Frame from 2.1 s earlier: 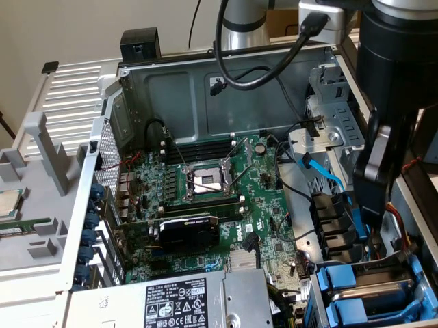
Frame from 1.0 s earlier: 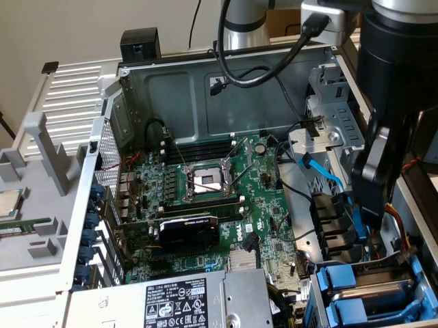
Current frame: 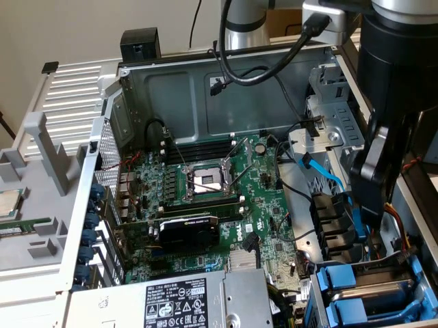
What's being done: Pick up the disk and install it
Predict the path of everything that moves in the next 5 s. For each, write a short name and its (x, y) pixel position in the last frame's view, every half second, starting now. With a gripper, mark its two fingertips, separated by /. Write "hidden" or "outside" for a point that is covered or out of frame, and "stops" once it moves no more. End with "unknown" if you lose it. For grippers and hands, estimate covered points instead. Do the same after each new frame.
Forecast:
black robot gripper: (371, 225)/(369, 217) (371, 225)/(369, 217) (371, 225)/(370, 217) (371, 225)/(370, 217) (371, 225)/(370, 217) (371, 225)/(370, 217) (371, 225)/(370, 217) (369, 227)/(370, 213) (369, 228)/(371, 210) (370, 226)/(372, 206) (374, 214)/(377, 193)

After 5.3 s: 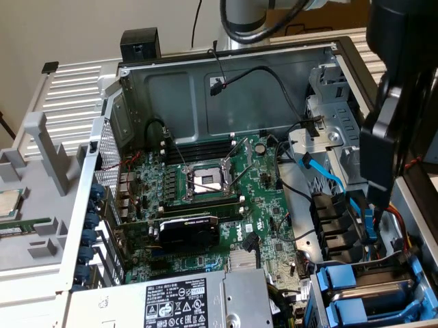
black robot gripper: (377, 206)/(380, 186) (385, 194)/(387, 174) (390, 188)/(391, 168) (392, 189)/(393, 169) (394, 190)/(394, 169) (396, 191)/(396, 170) (398, 191)/(396, 169) (397, 192)/(393, 171) (396, 198)/(391, 177) (395, 208)/(388, 185) (395, 212)/(388, 189)

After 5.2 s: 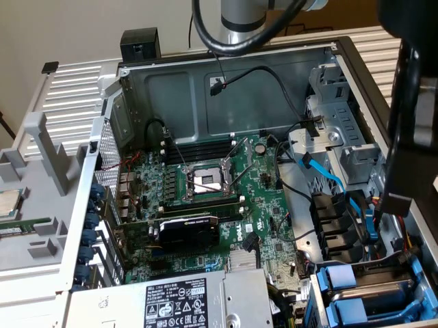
black robot gripper: (395, 213)/(387, 190) (396, 214)/(387, 190) (396, 215)/(387, 191) (396, 215)/(387, 191) (397, 215)/(387, 191) (398, 218)/(388, 192) (401, 227)/(392, 194) (405, 235)/(395, 196) (409, 244)/(399, 198) (413, 253)/(402, 200) (413, 257)/(403, 202)

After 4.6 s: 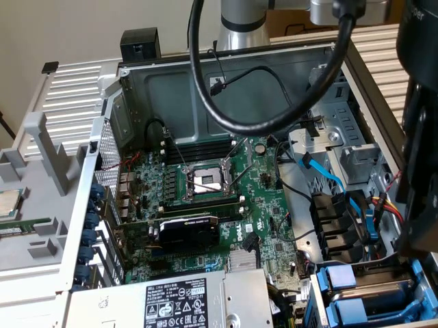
black robot gripper: (413, 255)/(403, 201) (413, 258)/(403, 202) (414, 261)/(404, 205) (414, 262)/(405, 206) (414, 263)/(405, 207) (415, 264)/(406, 208) (416, 266)/(406, 209) (416, 268)/(407, 210) (417, 270)/(407, 212) (417, 271)/(407, 213) (419, 274)/(408, 215)

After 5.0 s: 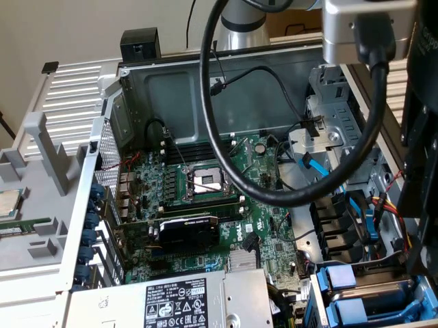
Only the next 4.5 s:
black robot gripper: (419, 274)/(408, 215) (421, 278)/(409, 219) (423, 282)/(409, 221) (424, 284)/(410, 223) (425, 286)/(410, 225) (426, 289)/(411, 226) (426, 290)/(411, 228) stops

